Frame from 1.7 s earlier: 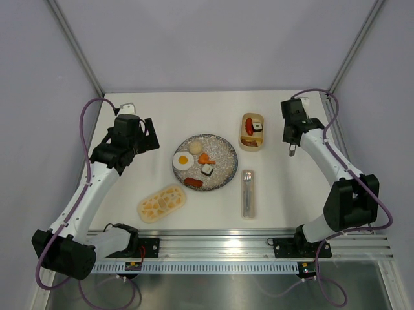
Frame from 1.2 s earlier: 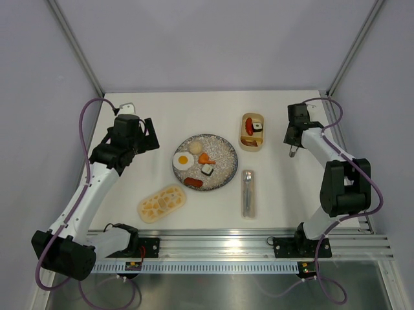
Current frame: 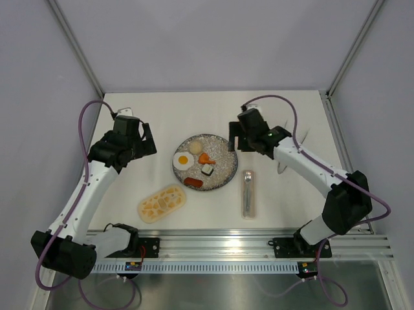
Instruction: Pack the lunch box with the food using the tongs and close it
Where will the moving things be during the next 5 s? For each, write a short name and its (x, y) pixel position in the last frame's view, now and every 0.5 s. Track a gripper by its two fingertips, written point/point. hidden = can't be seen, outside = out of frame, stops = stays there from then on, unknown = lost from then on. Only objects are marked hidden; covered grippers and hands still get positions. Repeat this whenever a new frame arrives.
robot's left gripper: (126, 154)/(150, 148) (122, 179)/(145, 168) (127, 198)/(147, 183) (129, 203)/(145, 187) (140, 205)/(155, 190) (137, 191)/(154, 177) (134, 183)/(150, 175) (145, 202)/(159, 193) (150, 207)/(162, 200) (154, 205)/(161, 200) (156, 203)/(156, 202)
robot's right gripper: (231, 146)/(250, 145) (181, 194)/(194, 188) (176, 202)/(190, 197) (176, 201)/(189, 196) (174, 200)/(182, 196) (170, 197)/(183, 191) (196, 177)/(211, 173) (216, 172)/(232, 169) stops

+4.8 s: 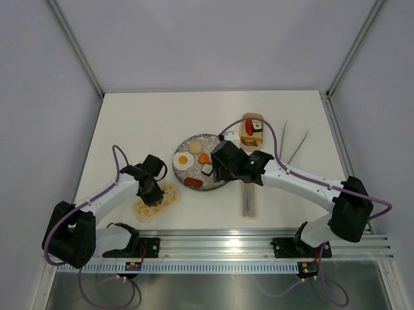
robot's left gripper: (156, 204)/(159, 202) (156, 201)/(156, 201) (149, 199)/(162, 194) (153, 204)/(162, 200) (157, 207)/(163, 200) (160, 206)/(164, 199) (158, 204)/(160, 200) (155, 204)/(158, 198) (157, 202)/(159, 198) (157, 200)/(158, 200) (155, 194)/(155, 194)

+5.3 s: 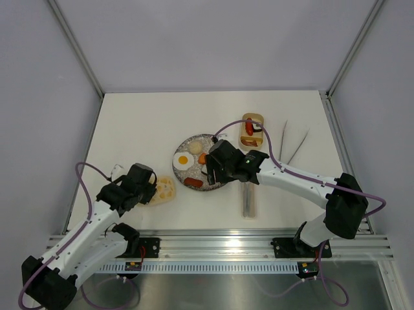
yellow patterned lunch box lid: (151, 192) (149, 183) (156, 171) (168, 162) (173, 157) (171, 156) (179, 153) (185, 154) (188, 156) (191, 158) (204, 148)
robot's left gripper: (154, 190)/(154, 190) (152, 183)/(152, 183) (157, 169)/(157, 169) (168, 158)/(169, 158) (170, 156)/(170, 156) (169, 155)/(169, 155) (179, 150)/(179, 150) (185, 153)/(185, 153) (186, 156)/(186, 156) (187, 157)/(187, 157) (179, 156)/(195, 155)
robot's right gripper: (209, 179)/(224, 176) (191, 178)/(205, 175) (184, 171)/(197, 170) (189, 159)/(200, 161) (185, 156)/(194, 159) (188, 155)/(197, 157) (189, 155)/(197, 153) (203, 159)/(212, 155) (204, 160)/(211, 154) (205, 158)/(207, 157) (208, 155)/(208, 155)

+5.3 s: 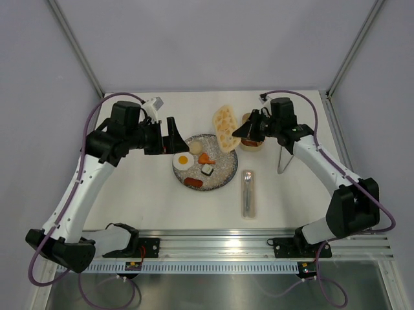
yellow patterned lunch box lid: (226, 129) (252, 115) (253, 119) (252, 121) (252, 123) (252, 125) (252, 126) (252, 127) (253, 130) stops
robot's left gripper: (169, 149)/(188, 148) (166, 152)/(186, 149) (166, 154)/(185, 152) stops
robot's right gripper: (235, 135)/(235, 135) (263, 119)/(263, 119) (260, 125)/(260, 125) (260, 127)/(260, 127) (259, 131)/(259, 131) (259, 131)/(259, 131) (259, 133)/(259, 133) (259, 134)/(259, 134) (258, 137)/(259, 140) (258, 132)/(262, 141) (262, 134)/(270, 144)

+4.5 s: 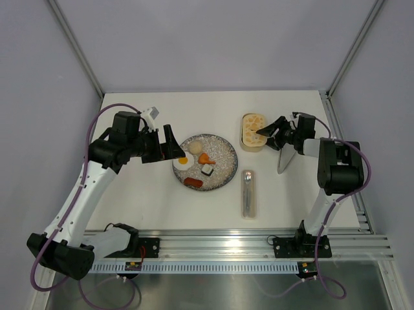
robot's right gripper: (258, 132)/(262, 141) (262, 134)/(271, 144) (257, 133)/(269, 141) (253, 130)/(265, 137) (259, 134)/(269, 139) (247, 121)/(258, 121) (248, 129)/(258, 128) (250, 131)/(259, 129) (249, 129)/(258, 127) (252, 127)/(253, 127) (254, 126)/(254, 126)

